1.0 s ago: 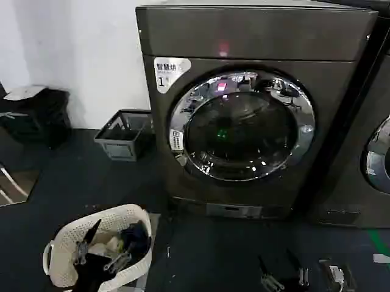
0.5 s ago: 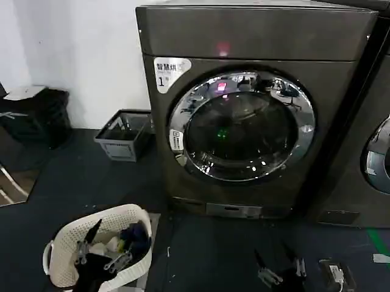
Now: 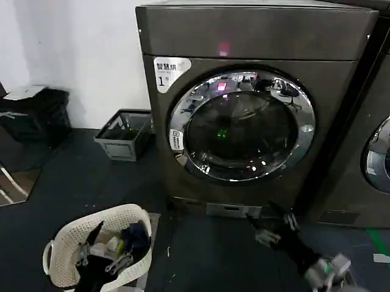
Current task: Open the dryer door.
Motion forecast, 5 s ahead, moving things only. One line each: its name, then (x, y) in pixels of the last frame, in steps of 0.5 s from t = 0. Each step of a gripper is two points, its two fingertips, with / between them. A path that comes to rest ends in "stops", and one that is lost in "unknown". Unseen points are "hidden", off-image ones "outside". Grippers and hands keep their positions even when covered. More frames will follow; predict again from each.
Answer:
round chrome-rimmed glass dryer door: (242, 126) (242, 126) (242, 126) (242, 126) (242, 126) (241, 127) (241, 133) (248, 146) (256, 159) (266, 169) (283, 178)
left gripper: (103, 221)/(133, 245) (106, 224)/(136, 247) (108, 224)/(138, 248) (109, 224)/(139, 249) (112, 224)/(140, 248) (111, 223)/(137, 246) (115, 210)/(137, 233) (136, 204)/(153, 226) (156, 197)/(169, 219) (190, 198)/(200, 221) (227, 203)/(237, 229)
right gripper: (246, 214)/(269, 201) (228, 187)/(251, 166) (201, 171)/(220, 154) (184, 158)/(201, 143) (170, 155)/(188, 140) (167, 160)/(184, 142) (170, 176)/(185, 155) (201, 200)/(213, 174) (233, 223)/(241, 193) (289, 214)/(305, 193) (332, 195)/(357, 186)

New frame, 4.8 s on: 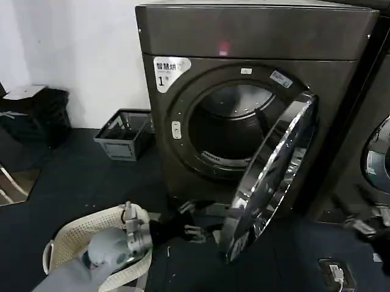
round chrome-rimmed glass dryer door: (272, 173) (298, 185) (321, 188) (342, 189) (364, 190) (373, 184) stops
left gripper: (215, 201)/(224, 226) (245, 206)/(257, 234) (279, 205)/(294, 233) (313, 202)/(332, 230) (347, 198)/(370, 227) (320, 175)/(340, 198) (326, 152)/(348, 178) (268, 159)/(289, 187) (183, 189)/(196, 216) (141, 206)/(148, 235) (117, 215)/(120, 243)

